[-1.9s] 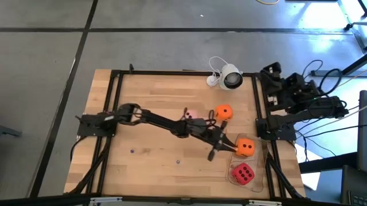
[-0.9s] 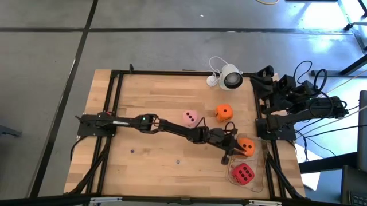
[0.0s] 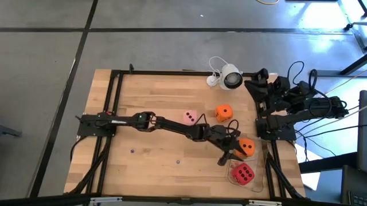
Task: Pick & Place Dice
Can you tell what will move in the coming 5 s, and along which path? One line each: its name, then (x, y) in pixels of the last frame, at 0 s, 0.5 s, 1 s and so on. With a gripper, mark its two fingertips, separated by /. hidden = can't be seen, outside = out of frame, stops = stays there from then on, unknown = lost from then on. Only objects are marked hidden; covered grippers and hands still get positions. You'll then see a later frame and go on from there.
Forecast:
robot's left gripper: (246, 156)/(244, 161) (245, 155)/(243, 159) (231, 148)/(230, 151) (196, 135)/(195, 138) (168, 134)/(168, 138) (146, 141)/(146, 143) (135, 152)/(136, 154) (132, 155)/(132, 158) (131, 148)/(132, 154) (131, 150)/(132, 157) (135, 152)/(136, 158)
robot's right gripper: (245, 84)/(245, 82) (243, 91)/(243, 88) (242, 94)/(241, 92) (234, 97)/(234, 94) (207, 113)/(206, 110) (195, 123)/(195, 121) stops

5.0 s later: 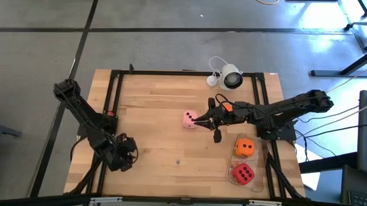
small blue die: hidden hidden hidden hidden hidden hidden (155, 142) (171, 141) (194, 142) (223, 146) (252, 150)
robot's left gripper: (135, 152)/(136, 158) (133, 151)/(133, 156) (133, 151)/(134, 156) (133, 152)/(133, 157) (132, 152)/(132, 157) (134, 154)/(134, 155) (152, 146)/(152, 147) (172, 141)/(172, 142) (192, 137)/(192, 138) (231, 145)/(231, 146) (253, 150)/(253, 151)
robot's right gripper: (194, 123)/(194, 121) (194, 123)/(194, 121) (194, 123)/(194, 121) (194, 123)/(194, 121) (194, 123)/(194, 121) (195, 122)/(195, 119) (214, 112)/(213, 109) (221, 102)/(220, 100) (233, 97)/(232, 94) (257, 86)/(256, 82) (278, 73)/(276, 70)

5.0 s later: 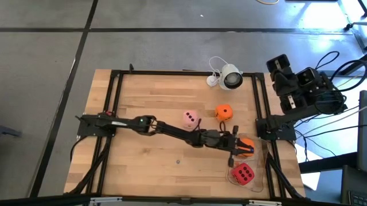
small blue die: (252, 150) (249, 150) (247, 150) stops
robot's left gripper: (253, 150)/(253, 151) (249, 151)/(249, 152) (247, 150)/(247, 153) (247, 150)/(247, 154) (250, 157)/(249, 162) (248, 160)/(247, 165) (246, 162)/(244, 167) (243, 165)/(241, 169) (222, 145)/(222, 148) (192, 126)/(193, 129) (178, 121)/(179, 124)
robot's right gripper: (278, 73)/(276, 70) (273, 75)/(271, 72) (270, 77)/(268, 74) (268, 77)/(267, 74) (259, 83)/(258, 79) (251, 102)/(249, 99) (252, 118)/(250, 116) (250, 121)/(247, 118) (249, 121)/(246, 118) (236, 122)/(234, 119) (214, 124)/(213, 122)

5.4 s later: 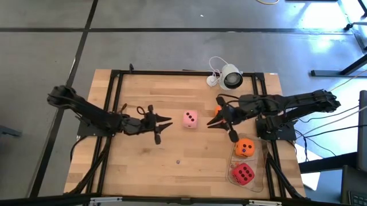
robot's right gripper: (208, 128)/(207, 125) (207, 125)/(206, 123) (205, 124)/(205, 122) (204, 123)/(203, 121) (201, 116)/(202, 114) (212, 121)/(215, 118) (220, 113)/(226, 109) (222, 112)/(230, 108) (226, 109)/(234, 106) (225, 113)/(233, 111) (225, 113)/(232, 112)

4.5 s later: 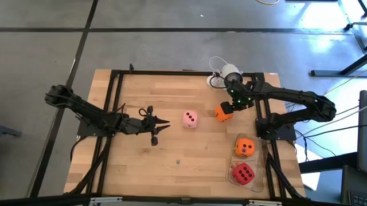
large orange die: (224, 113) (224, 113) (220, 114) (217, 115) (214, 116) (212, 116) (211, 116) (209, 117) (209, 118) (221, 127) (234, 135)
robot's right gripper: (225, 113)/(233, 111) (225, 113)/(232, 112) (224, 112)/(231, 111) (226, 109)/(233, 108) (218, 113)/(223, 114) (215, 113)/(221, 114) (212, 113)/(218, 114) (208, 116)/(212, 116) (213, 116)/(215, 115) (221, 109)/(222, 108) (239, 122)/(238, 121)

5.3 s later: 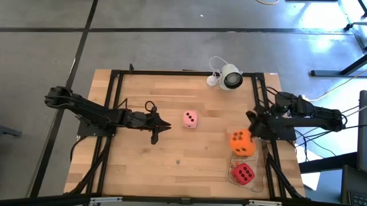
small blue die: (244, 149) (244, 149) (244, 150) (244, 150) (240, 149) (234, 150) (233, 155) (232, 159) stops
large orange die: (241, 140) (251, 143) (262, 147) (266, 148) (264, 149) (261, 151) stops
robot's left gripper: (172, 125)/(172, 127) (170, 133)/(170, 135) (168, 130)/(168, 132) (169, 132)/(170, 134) (170, 132)/(170, 134) (170, 131)/(170, 133) (170, 131)/(170, 133) (169, 129)/(170, 132) (170, 122)/(172, 127) (172, 123)/(173, 129) (171, 116)/(172, 123)
robot's right gripper: (249, 137)/(246, 135) (271, 142)/(267, 139) (275, 143)/(273, 140) (272, 144)/(270, 142) (273, 145)/(269, 141) (273, 145)/(269, 141) (271, 144)/(266, 140) (256, 126)/(253, 121) (247, 112)/(245, 107) (222, 113)/(222, 108) (212, 113)/(212, 109)

